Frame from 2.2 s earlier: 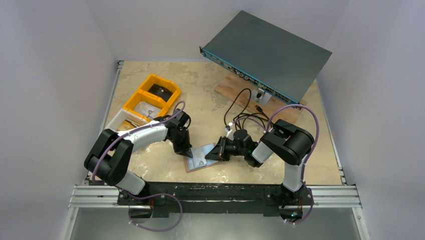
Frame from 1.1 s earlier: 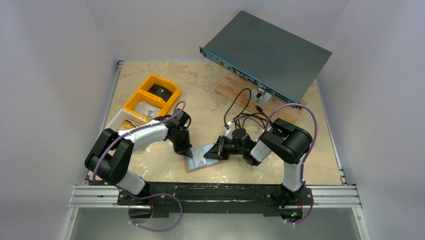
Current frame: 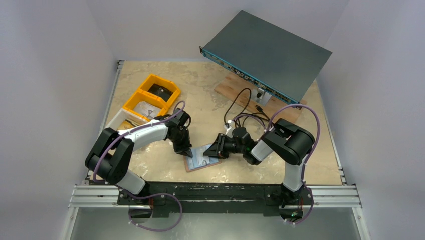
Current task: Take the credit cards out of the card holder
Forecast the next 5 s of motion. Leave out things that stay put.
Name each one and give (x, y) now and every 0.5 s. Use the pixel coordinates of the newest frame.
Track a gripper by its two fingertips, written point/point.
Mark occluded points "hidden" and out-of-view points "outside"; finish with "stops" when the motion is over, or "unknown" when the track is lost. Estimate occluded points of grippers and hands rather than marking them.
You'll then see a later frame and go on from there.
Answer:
silver credit card: (204, 157) (208, 156) (212, 153) (209, 145) (201, 133) (199, 129) (172, 109) (156, 105) (150, 107) stops
robot's left gripper: (191, 156)/(192, 156) (191, 156)/(191, 156) (190, 155)/(191, 155) (183, 141)/(195, 138) (189, 131)/(198, 127) (199, 128)/(199, 127) (172, 109)/(173, 108) (147, 97)/(148, 97) (142, 101)/(148, 95) (150, 116)/(161, 108) (157, 143)/(170, 137)
robot's right gripper: (204, 153)/(206, 155) (209, 153)/(209, 153) (215, 150)/(215, 150) (212, 143)/(212, 143) (205, 131)/(205, 131) (201, 127)/(202, 129) (206, 125)/(217, 129) (211, 128)/(225, 131) (211, 130)/(225, 132) (198, 142)/(215, 141) (189, 155)/(202, 152)

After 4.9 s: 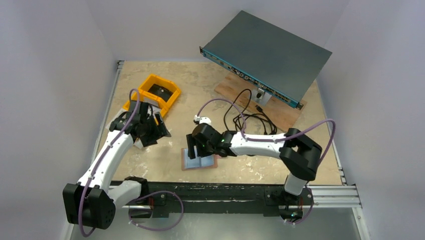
robot's left gripper: (157, 142)/(170, 135) (160, 149)/(172, 143) (169, 152)/(178, 148) (182, 155)/(186, 153) (186, 155)/(189, 154) (188, 155)/(188, 155) (196, 151)/(199, 150) (204, 151)/(211, 149) (185, 143)/(194, 140) (180, 153)/(182, 152) (182, 155)/(182, 155)
robot's right gripper: (190, 154)/(203, 151) (190, 156)/(200, 153) (193, 155)/(195, 154) (195, 155)/(196, 154) (195, 155)/(195, 154) (193, 153)/(201, 152) (200, 145)/(210, 144) (208, 147)/(217, 147) (198, 151)/(206, 149) (191, 157)/(197, 157) (190, 155)/(196, 155)

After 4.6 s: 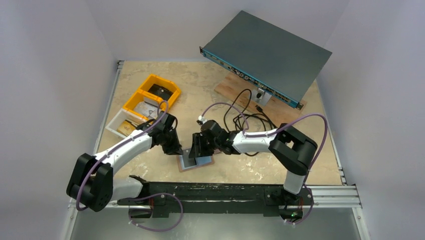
black credit card: (189, 158) (190, 158) (192, 157) (194, 156) (194, 156) (195, 156) (198, 156) (197, 156) (202, 154) (205, 150) (202, 135)
robot's left gripper: (181, 153)/(183, 152) (182, 156)/(183, 155) (186, 155)/(186, 155) (187, 155)/(188, 154) (188, 155)/(188, 154) (188, 154)/(188, 154) (188, 154)/(188, 154) (188, 155)/(188, 154) (188, 154)/(188, 154) (185, 146)/(193, 144) (184, 134)/(196, 130)
robot's right gripper: (190, 156)/(196, 155) (190, 155)/(196, 155) (191, 155)/(197, 155) (197, 154)/(200, 155) (198, 156)/(199, 157) (200, 156)/(201, 157) (202, 153)/(204, 155) (201, 153)/(202, 153) (207, 150)/(207, 151) (209, 148)/(209, 148) (206, 132)/(207, 133)

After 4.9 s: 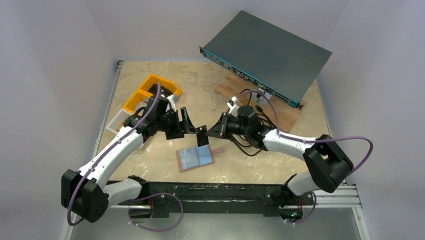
black credit card: (202, 136) (200, 131) (197, 126) (191, 116) (167, 90) (164, 93) stops
robot's left gripper: (184, 135)/(197, 132) (190, 132)/(198, 128) (197, 128)/(198, 128) (190, 116)/(191, 116) (168, 85)/(168, 84) (162, 85)/(163, 84) (159, 87)/(166, 81) (166, 101)/(175, 96) (159, 139)/(170, 134) (157, 149)/(167, 144) (164, 150)/(174, 145)
robot's right gripper: (206, 133)/(207, 134) (204, 128)/(204, 128) (204, 126)/(204, 126) (207, 124)/(218, 128) (217, 126)/(230, 129) (220, 127)/(234, 130) (219, 128)/(233, 131) (204, 146)/(221, 144) (187, 156)/(202, 151) (184, 157)/(196, 152) (189, 155)/(193, 154)

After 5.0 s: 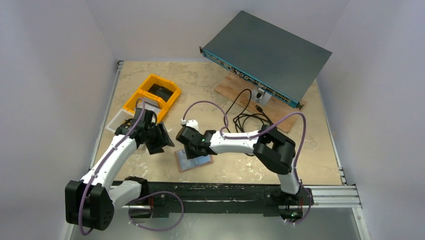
robot's left gripper: (164, 150)/(173, 145) (184, 153)/(187, 151) (189, 154)/(190, 154) (191, 153)/(192, 153) (197, 151)/(198, 151) (207, 153)/(209, 153) (189, 147)/(190, 146) (186, 155)/(187, 154) (191, 154)/(192, 154) (190, 154)/(192, 154) (186, 155)/(187, 154)
robot's right gripper: (189, 155)/(193, 154) (193, 154)/(195, 154) (196, 155)/(201, 154) (196, 152)/(203, 152) (202, 146)/(209, 146) (206, 146)/(214, 146) (196, 153)/(203, 152) stops

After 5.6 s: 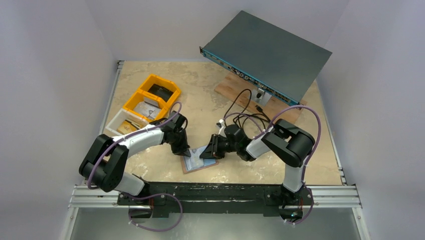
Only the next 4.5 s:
silver credit card: (196, 158) (197, 158) (198, 158) (199, 157) (201, 157) (203, 156) (206, 155) (206, 151) (206, 145) (205, 139)
robot's left gripper: (190, 155)/(190, 155) (190, 155)/(190, 155) (190, 155)/(190, 155) (190, 155)/(191, 155) (190, 155)/(191, 155) (190, 155)/(191, 155) (187, 154)/(188, 154) (186, 145)/(195, 143) (193, 147)/(201, 144) (201, 140)/(207, 135)
robot's right gripper: (200, 156)/(202, 157) (201, 157)/(201, 158) (204, 155)/(205, 156) (203, 155)/(205, 156) (204, 156)/(205, 156) (208, 155)/(209, 155) (211, 153)/(212, 153) (213, 149)/(213, 150) (214, 143)/(215, 143) (211, 137)/(212, 137)

